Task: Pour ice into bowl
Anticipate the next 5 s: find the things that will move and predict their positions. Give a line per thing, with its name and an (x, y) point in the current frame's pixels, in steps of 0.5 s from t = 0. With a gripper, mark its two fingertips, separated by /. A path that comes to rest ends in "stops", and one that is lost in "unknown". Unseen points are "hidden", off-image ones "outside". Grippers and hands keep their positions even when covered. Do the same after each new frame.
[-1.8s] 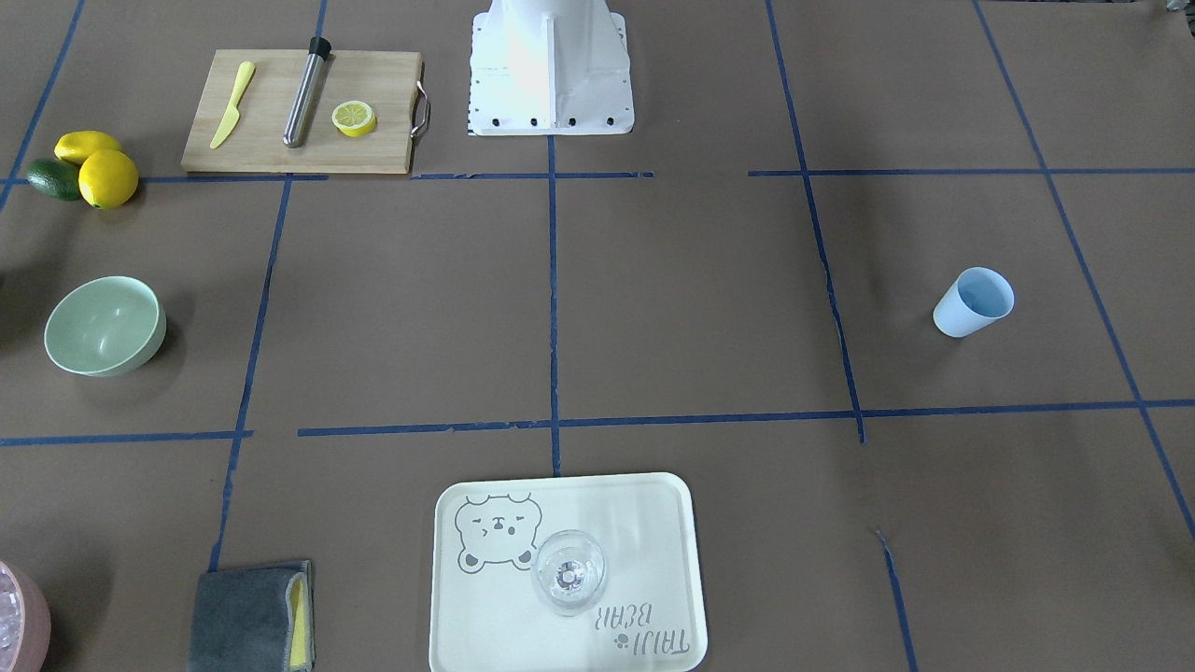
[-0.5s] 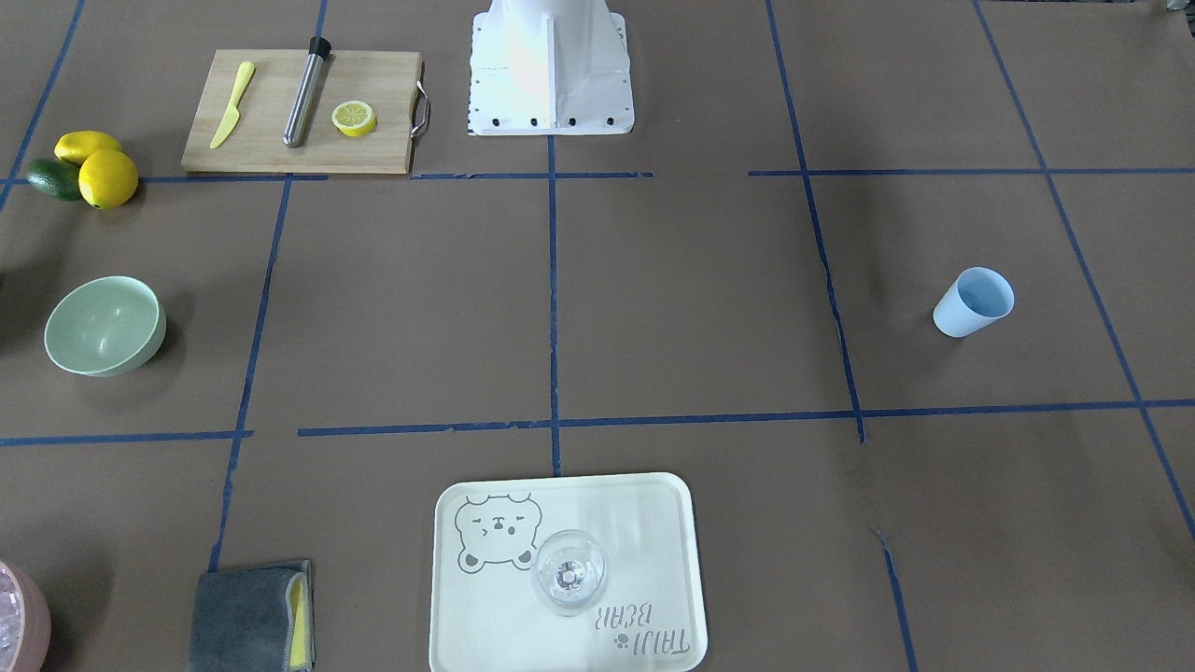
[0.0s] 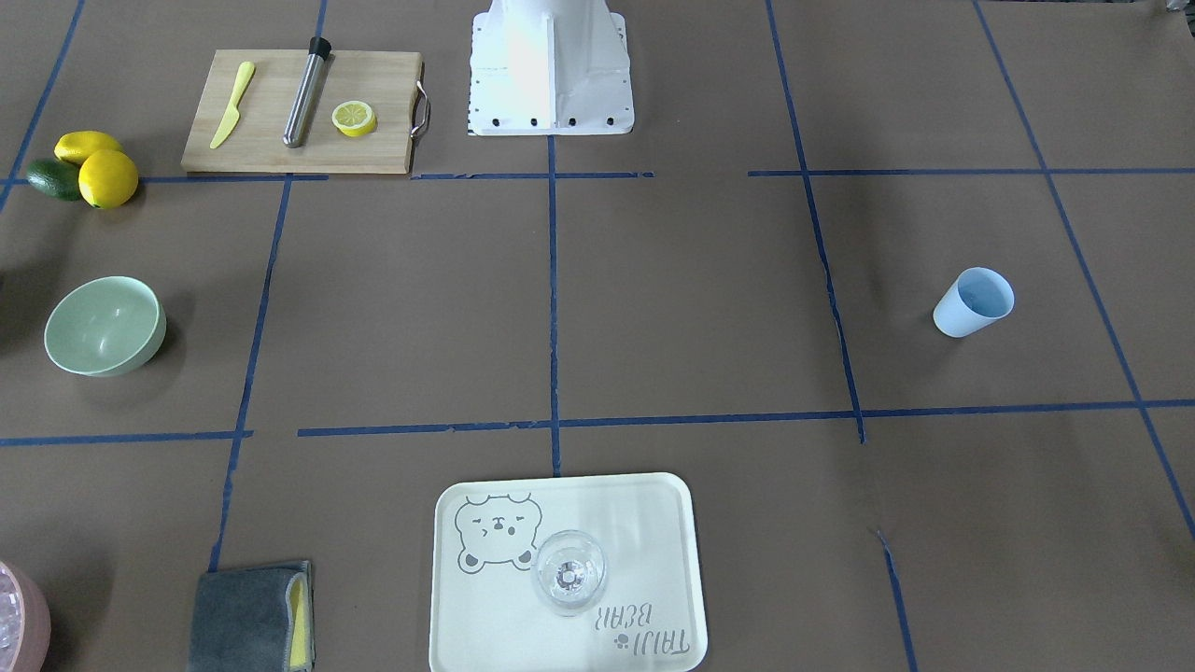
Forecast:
green bowl: (105, 327) (105, 327) (105, 327) (112, 325) (126, 323) (140, 320) (209, 318) (332, 317) (451, 315) (485, 314) (519, 313)
robot's right gripper: outside outside (62, 304)/outside (91, 322)/(32, 332) (81, 328)/(44, 334) (73, 332)/(69, 332) (132, 345)/(128, 346) (265, 357)/(261, 358) (429, 321)/(425, 322) (504, 311)/(501, 311) (506, 316)/(503, 316)

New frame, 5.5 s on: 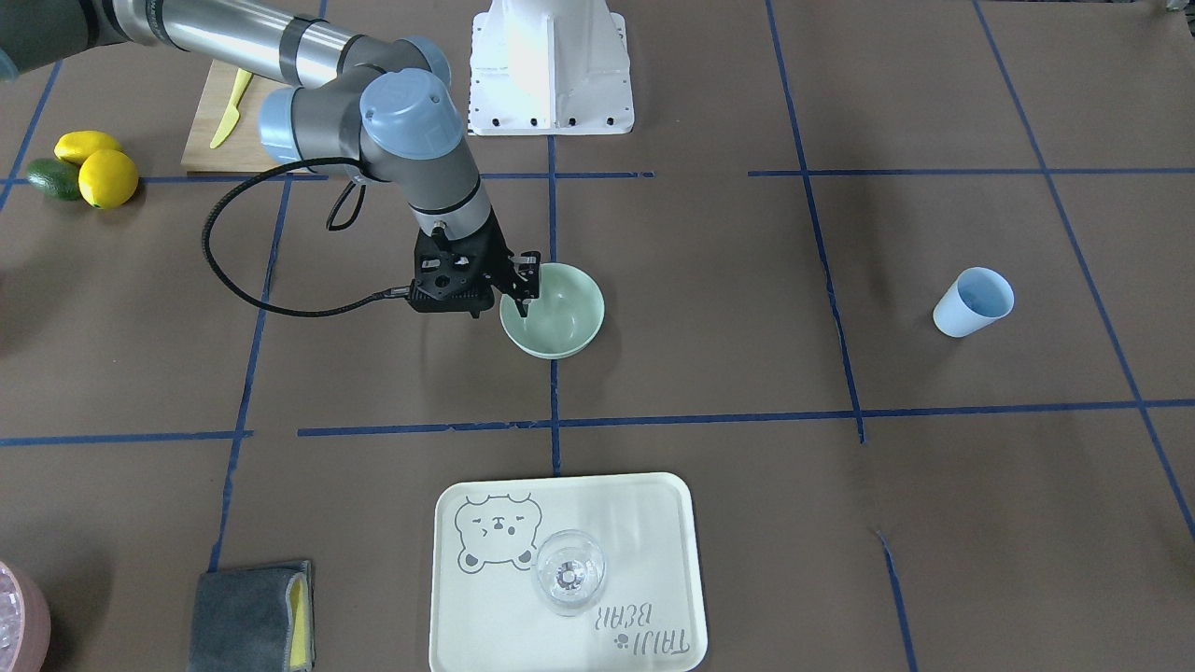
robot's left gripper: outside outside outside outside outside outside outside/(1125, 280) (1108, 311)/(1030, 291) (1074, 294)/(1000, 283) (1047, 291)/(979, 287) (1025, 294)/(961, 292)
robot's right gripper: (520, 318)/(480, 319) (421, 323)/(342, 326) (163, 319)/(64, 337) outside outside outside stops

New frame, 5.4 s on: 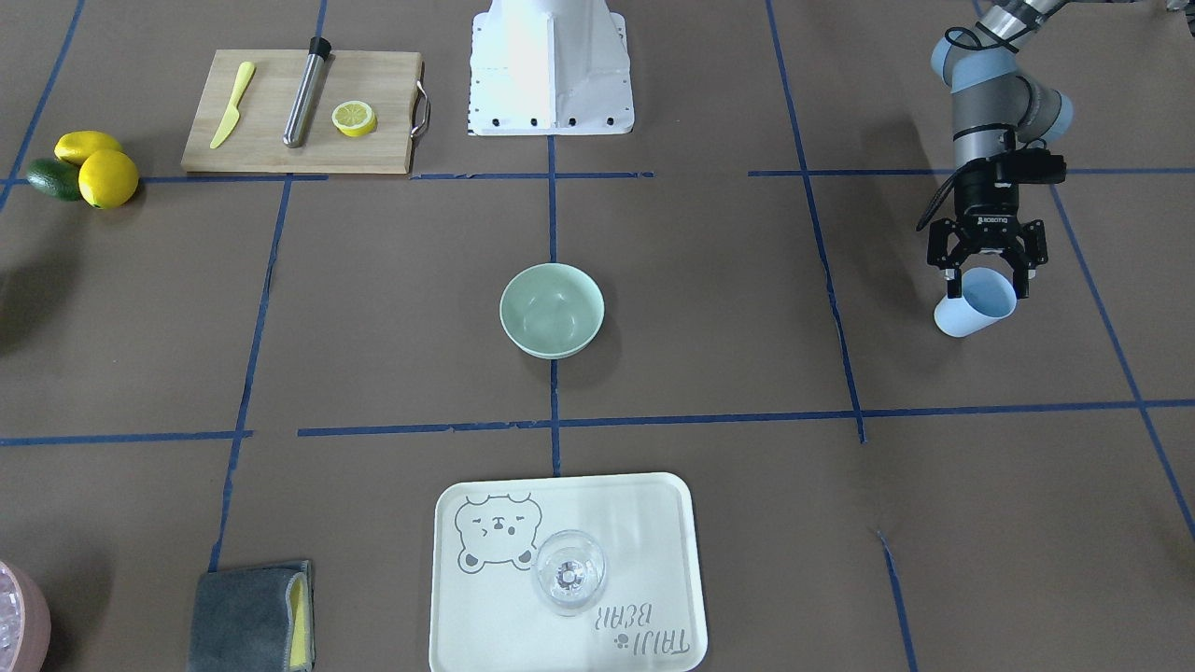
light blue cup: (973, 302) (973, 302) (973, 302) (960, 300) (937, 294) (912, 290) (832, 305) (731, 317) (671, 306) (618, 290) (614, 293)
ice cubes: hidden hidden hidden hidden hidden hidden (829, 312) (731, 325) hidden hidden hidden
robot's left gripper: (1020, 299)/(957, 299) (1005, 311)/(944, 312) (995, 317)/(937, 318) (978, 323)/(936, 323) (959, 315)/(914, 310) (911, 320)/(863, 310) (859, 337)/(810, 323) (737, 352)/(689, 337) (675, 340)/(630, 330) (641, 318)/(612, 314) (632, 318)/(618, 318)

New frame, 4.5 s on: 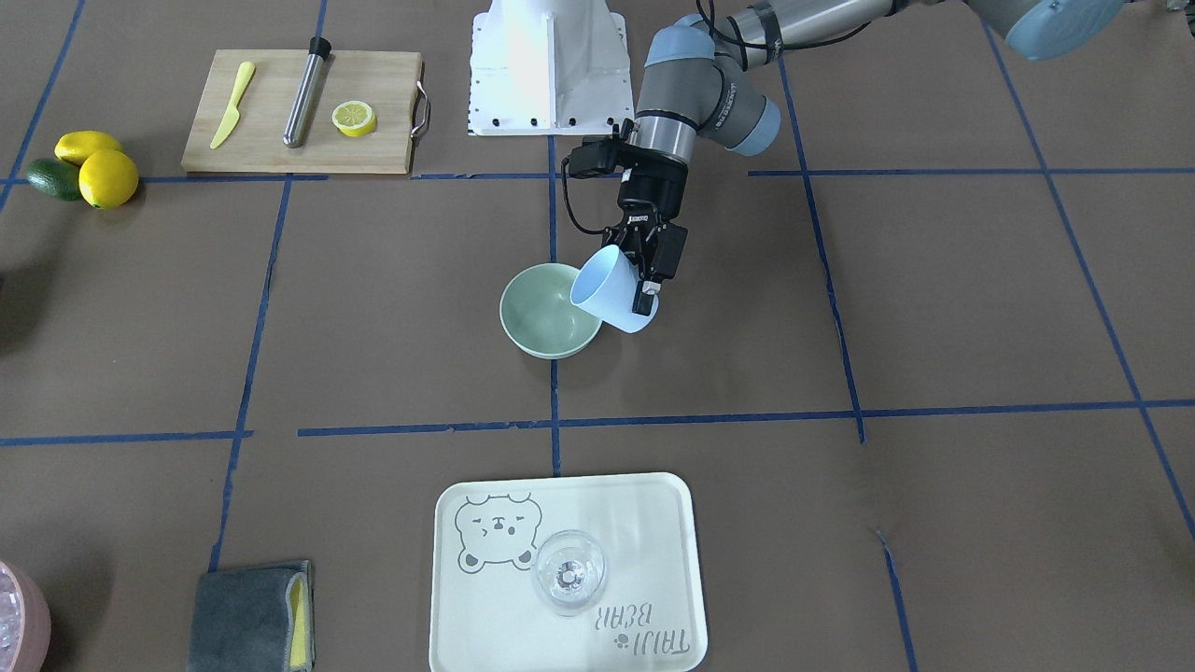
light blue cup: (614, 289) (614, 293) (622, 300) (631, 308) (628, 303) (618, 297) (607, 291) (608, 284) (624, 274) (663, 268) (789, 274)
robot's left gripper: (639, 317)/(612, 313) (631, 318)/(618, 318) (638, 323)/(636, 327) (641, 326)/(651, 334) (637, 319)/(653, 331) (606, 304)/(627, 316) (606, 303)/(626, 315) (612, 301)/(617, 317) (642, 305)/(615, 309) (702, 297)/(656, 283) (828, 308)/(775, 295)

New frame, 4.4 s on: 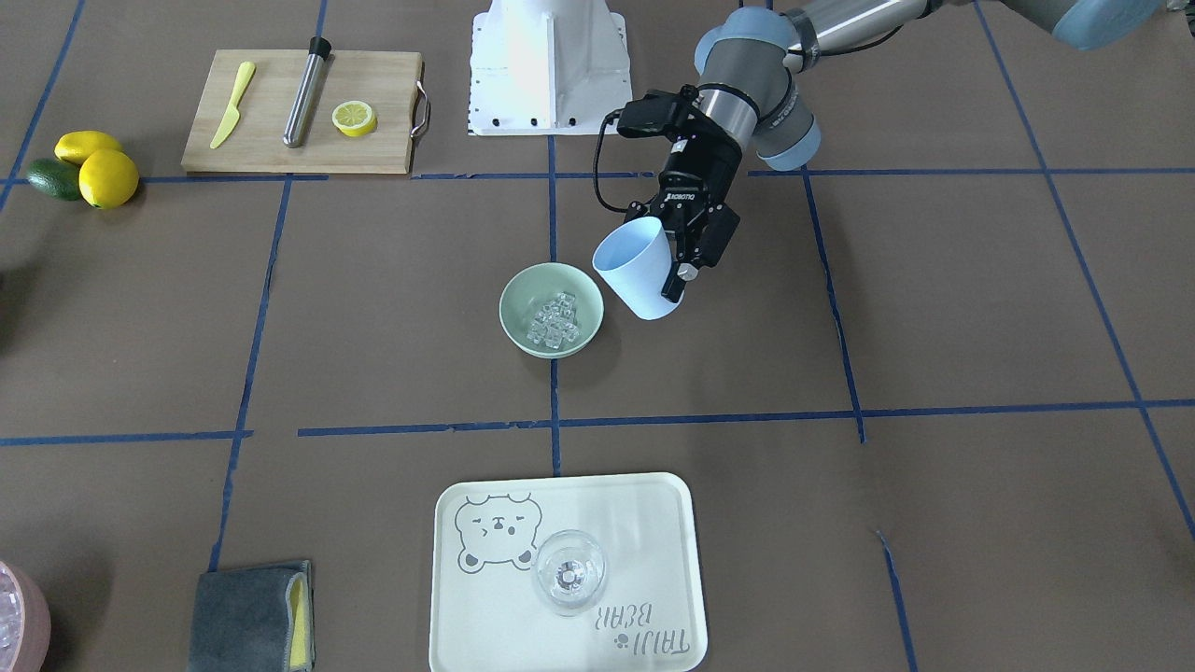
light blue cup: (637, 267) (763, 273) (889, 279) (985, 289) (994, 293) (1003, 298) (997, 299) (989, 299) (984, 299) stops
robot's left gripper: (683, 298)/(639, 287) (802, 307)/(750, 293) (917, 303)/(866, 290) (997, 314)/(948, 308) (1016, 317)/(969, 313) (1016, 321)/(970, 318) (1008, 321)/(963, 318) (996, 321)/(952, 317) (993, 320)/(949, 316) (996, 318)/(943, 313) (1000, 314)/(939, 308)

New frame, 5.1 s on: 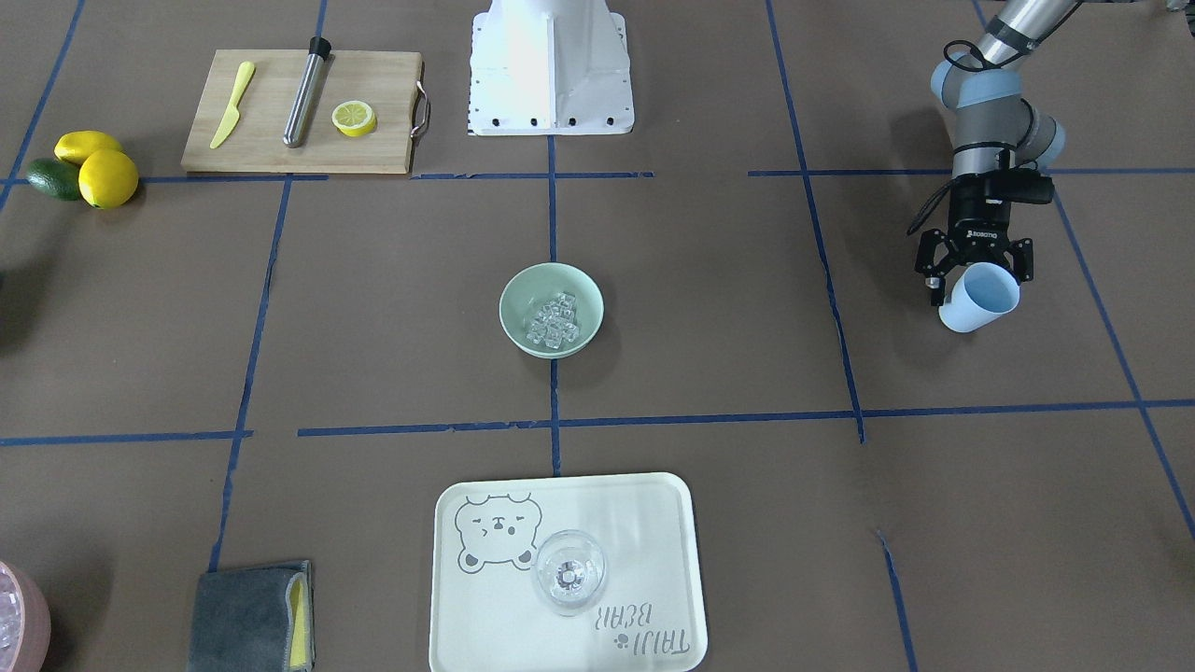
robot's left gripper: (1001, 314)/(939, 308) (1001, 309)/(939, 302) (1001, 309)/(939, 302) (1004, 307)/(942, 300) (1020, 295)/(955, 284) (1053, 300)/(984, 289) (1083, 313)/(1008, 298) (1146, 324)/(1062, 305) outside/(1184, 309) outside outside

